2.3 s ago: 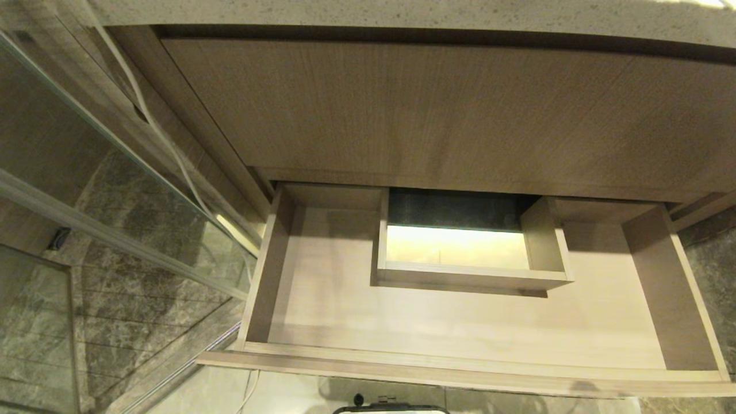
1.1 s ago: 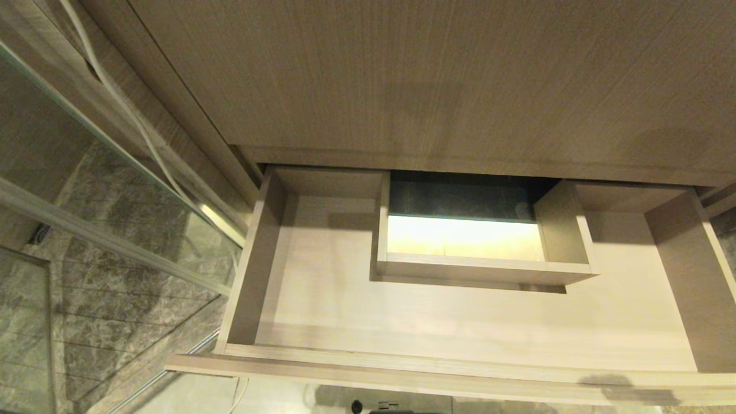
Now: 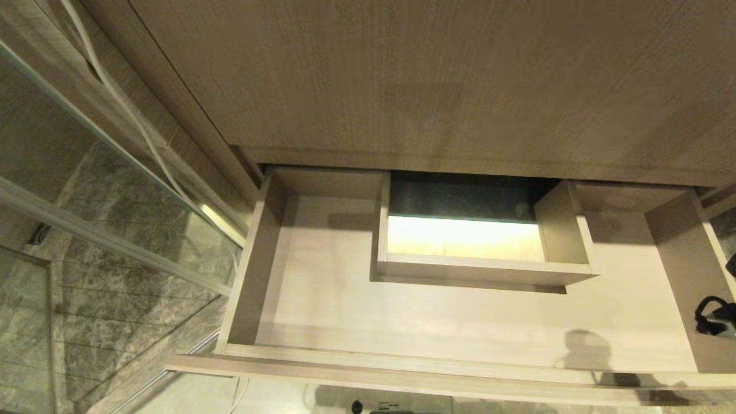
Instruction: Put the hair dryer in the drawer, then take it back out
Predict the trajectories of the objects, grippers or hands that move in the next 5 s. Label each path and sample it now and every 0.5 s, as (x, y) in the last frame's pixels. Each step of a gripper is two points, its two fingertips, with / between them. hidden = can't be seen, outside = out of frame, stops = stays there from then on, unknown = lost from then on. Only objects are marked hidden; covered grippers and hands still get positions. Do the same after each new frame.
light wooden drawer: (474, 279) (474, 279) (474, 279) (474, 278) (473, 272) (472, 261) (470, 251) (466, 232) (464, 220) (462, 211) (460, 201)
robot's right gripper: outside outside outside outside outside (732, 387)/(734, 387) (720, 368)/(722, 367) (701, 334)/(702, 334) (673, 292)/(674, 291) (652, 281)/(653, 280) (639, 244)/(640, 243)

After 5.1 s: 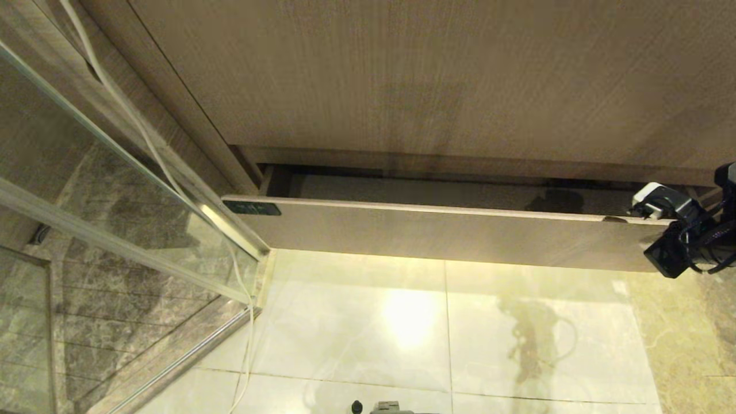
light wooden drawer: (460, 200) (458, 187) (458, 183) (458, 185) (456, 177) (455, 173) stops
robot's right gripper: (638, 242)/(639, 241) (624, 237)/(626, 236) (614, 225)/(615, 224) (608, 221)/(609, 221) (608, 206)/(609, 205) (606, 200)/(607, 199) (604, 197)/(605, 196) (604, 221)/(605, 220) (628, 267)/(628, 266) (670, 291)/(671, 289) (729, 353)/(731, 351)

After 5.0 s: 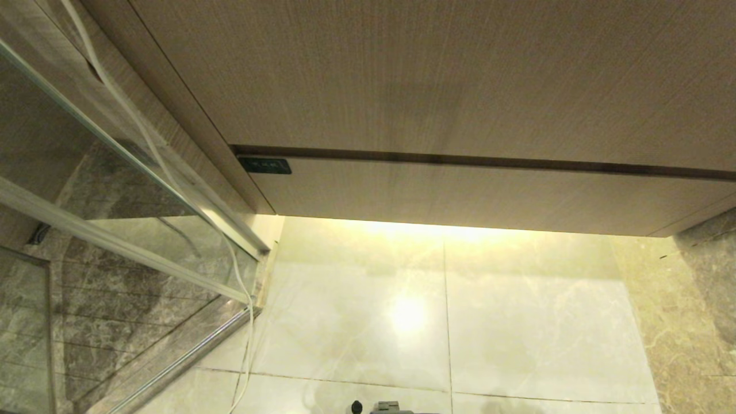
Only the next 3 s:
robot's right gripper: (729, 353)/(731, 351) outside outside outside outside stops

